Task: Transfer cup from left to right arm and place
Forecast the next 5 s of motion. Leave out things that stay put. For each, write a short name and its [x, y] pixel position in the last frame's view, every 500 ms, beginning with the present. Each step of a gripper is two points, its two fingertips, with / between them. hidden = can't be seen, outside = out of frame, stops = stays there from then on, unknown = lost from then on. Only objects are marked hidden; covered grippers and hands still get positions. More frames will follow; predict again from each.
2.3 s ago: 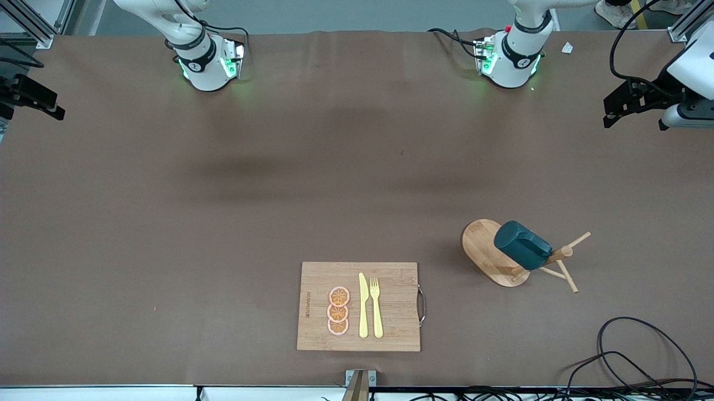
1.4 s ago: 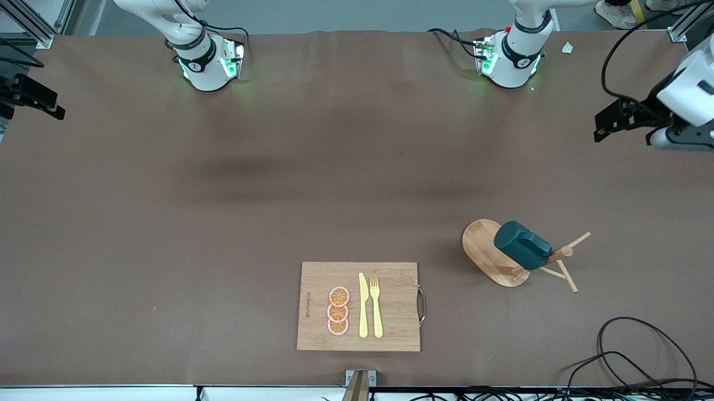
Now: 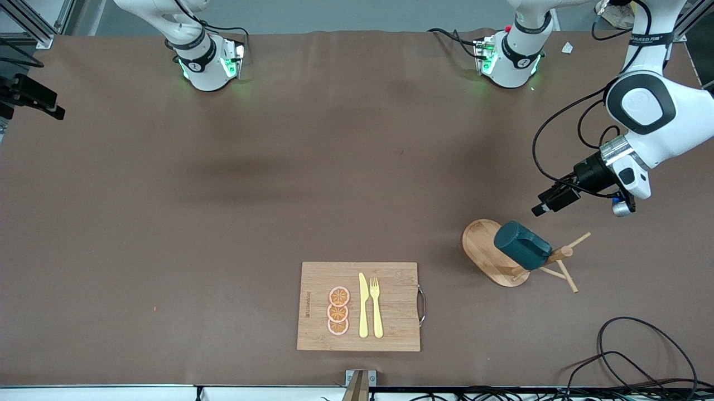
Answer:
dark teal cup: [522, 245] [522, 245] [522, 245] [522, 245] [521, 247] [521, 247] [521, 244] [521, 242] [521, 242] [522, 239] [513, 229]
robot's left gripper: [535, 213]/[540, 200] [529, 220]/[529, 208] [532, 224]/[529, 211] [533, 231]/[529, 217] [534, 237]/[530, 222] [531, 242]/[526, 226] [524, 246]/[520, 229] [520, 248]/[516, 232] [519, 248]/[515, 233] [520, 249]/[516, 233] [517, 238]/[515, 221]

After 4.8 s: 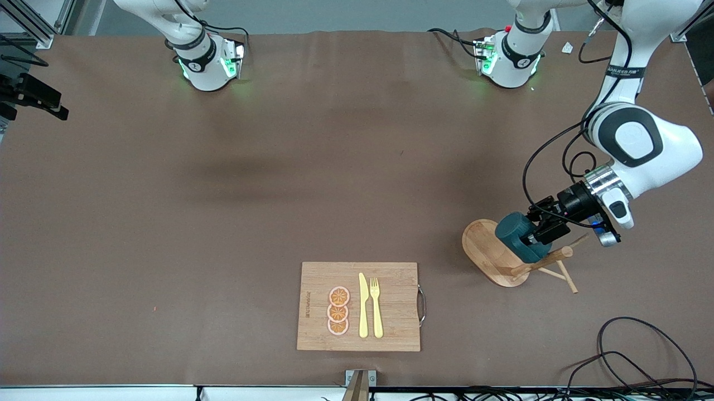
dark teal cup: [522, 237] [499, 217] [448, 213] [371, 219] [343, 222] [320, 216] [312, 202] [309, 195] [308, 192] [304, 190] [299, 188]
robot's left gripper: [520, 244]/[516, 228] [494, 225]/[496, 207] [436, 219]/[445, 204] [356, 218]/[376, 214] [317, 225]/[344, 226] [303, 210]/[331, 210] [297, 200]/[323, 198] [297, 194]/[323, 194] [297, 196]/[322, 197] [288, 187]/[317, 189] [276, 156]/[305, 156]
robot's right gripper: [17, 116]/[65, 116] [16, 116]/[65, 116] [16, 116]/[64, 116] [15, 116]/[64, 116] [15, 115]/[64, 115] [15, 114]/[63, 114] [15, 114]/[63, 114] [16, 113]/[64, 113] [8, 111]/[57, 112] [7, 122]/[55, 123] [25, 161]/[69, 164]

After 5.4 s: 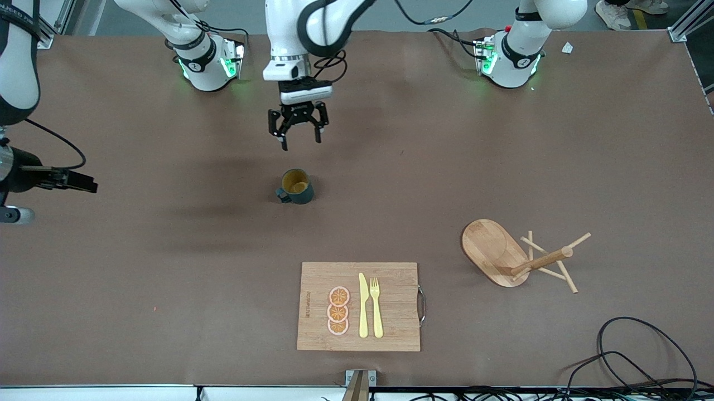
dark teal cup: [296, 187] [296, 187] [296, 187] [296, 187] [296, 187] [296, 187] [286, 189] [236, 199] [186, 210] [154, 216] [156, 217]
robot's left gripper: [286, 149]/[316, 142] [355, 176]/[388, 159] [472, 204]/[507, 183] [578, 180]/[622, 166] [612, 155]/[660, 149] [605, 153]/[652, 149] [606, 146]/[654, 142] [607, 146]/[655, 142] [609, 148]/[657, 144] [609, 152]/[657, 148] [610, 154]/[658, 150]
robot's right gripper: [52, 185]/[93, 188] [135, 190]/[170, 199] [216, 186]/[250, 187] [261, 193]/[291, 182] [268, 202]/[294, 185] [281, 200]/[303, 185] [286, 195]/[289, 193] [236, 200]/[237, 200] [153, 216]/[155, 216] [136, 223]/[138, 222] [137, 225]/[145, 221]

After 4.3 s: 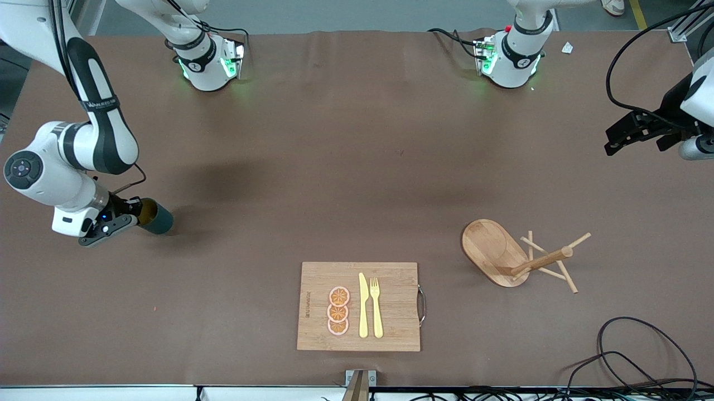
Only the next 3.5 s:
robot's right gripper: [134, 222]/[135, 221] [141, 224]/[142, 223] [125, 227]/[146, 216] [88, 219]/[123, 208] [66, 187]/[105, 185] [64, 168]/[108, 167] [57, 166]/[101, 165] [43, 158]/[88, 159]

